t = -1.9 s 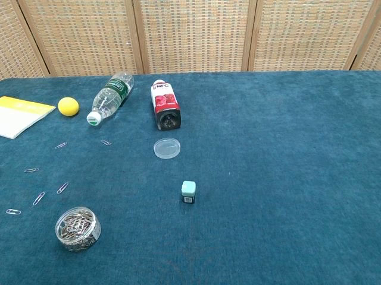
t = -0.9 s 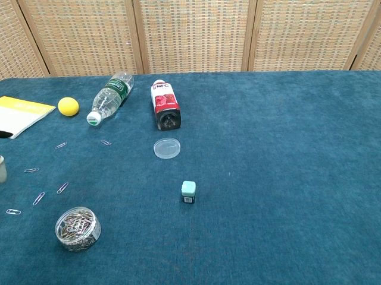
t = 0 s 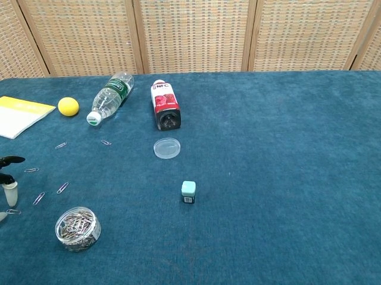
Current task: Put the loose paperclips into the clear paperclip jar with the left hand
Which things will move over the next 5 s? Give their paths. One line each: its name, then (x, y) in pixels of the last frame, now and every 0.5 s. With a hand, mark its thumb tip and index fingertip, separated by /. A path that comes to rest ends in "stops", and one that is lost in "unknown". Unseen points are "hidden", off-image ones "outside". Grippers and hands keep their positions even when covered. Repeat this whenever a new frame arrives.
silver paperclip: (14, 211) (14, 211) (14, 211) (12, 212) (27, 207) (48, 210) (65, 223) (74, 227) stops
left robot hand: (7, 214)/(12, 205) (10, 216)/(14, 208) (12, 217)/(15, 210) (12, 215)/(12, 211) (29, 209)/(27, 206) (49, 211)/(48, 208) (57, 219)/(72, 192) (36, 187)/(59, 148) (13, 159)/(21, 142) (22, 167)/(26, 157) (28, 173)/(31, 166)

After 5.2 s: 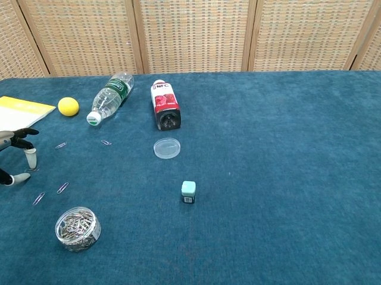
silver paperclip: (32, 170) (31, 171) (32, 171) (31, 168) (42, 166) (63, 203) (71, 222) stops
left robot hand: (30, 175)/(33, 168) (29, 174)/(30, 169) (31, 175)/(32, 170) (33, 170)/(31, 167) (43, 168)/(41, 165) (62, 203)/(63, 200) (64, 215)/(72, 209) (56, 204)/(75, 185) (45, 164)/(59, 173) (56, 171)/(68, 180) (59, 174)/(70, 182)

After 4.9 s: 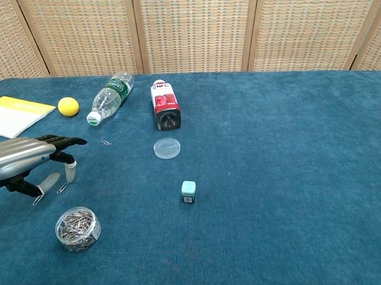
silver paperclip: (63, 188) (65, 188) (60, 188) (53, 192) (53, 192) (53, 192) (52, 192) (49, 194) (52, 181) (57, 195) (60, 219)
left robot hand: (59, 173)/(70, 182) (58, 175)/(69, 183) (53, 179)/(65, 187) (36, 171)/(48, 179) (43, 186)/(50, 182) (48, 193)/(55, 187) (51, 197)/(57, 191) (52, 196)/(51, 194) (55, 183)/(54, 180) (60, 198)/(59, 194) (59, 221)/(63, 215)

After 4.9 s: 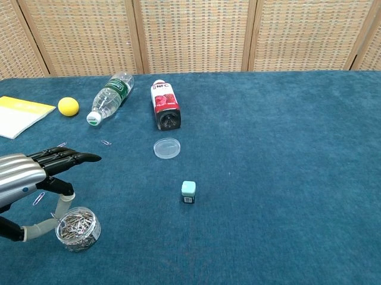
silver paperclip: (57, 217) (75, 225) stops
silver paperclip: (39, 199) (39, 199) (39, 199) (39, 199) (39, 199) (38, 199) (27, 198) (25, 198) (25, 198) (25, 198) (22, 200)
left robot hand: (58, 221)/(58, 217) (65, 222)/(83, 207) (30, 186)/(49, 173) (12, 169)/(29, 177) (16, 175)/(30, 186) (28, 183)/(40, 195) (14, 181)/(27, 193) (4, 193)/(21, 184) (7, 196)/(21, 188) (14, 201)/(27, 193) (19, 202)/(26, 198)

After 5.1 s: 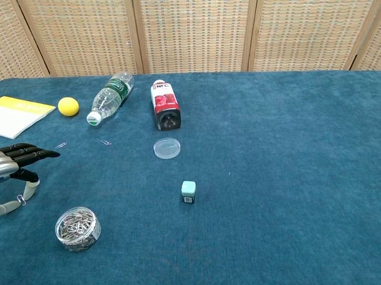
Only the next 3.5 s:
silver paperclip: (21, 200) (18, 197) (22, 190) (44, 198) (59, 209) (70, 215) (79, 223) (79, 223)
left robot hand: (20, 202)/(25, 199) (18, 201)/(21, 199) (23, 193)/(26, 191) (45, 203)/(48, 201) (60, 215)/(63, 212) (70, 218)/(77, 213) (57, 192)/(79, 159) (20, 68)/(27, 0)

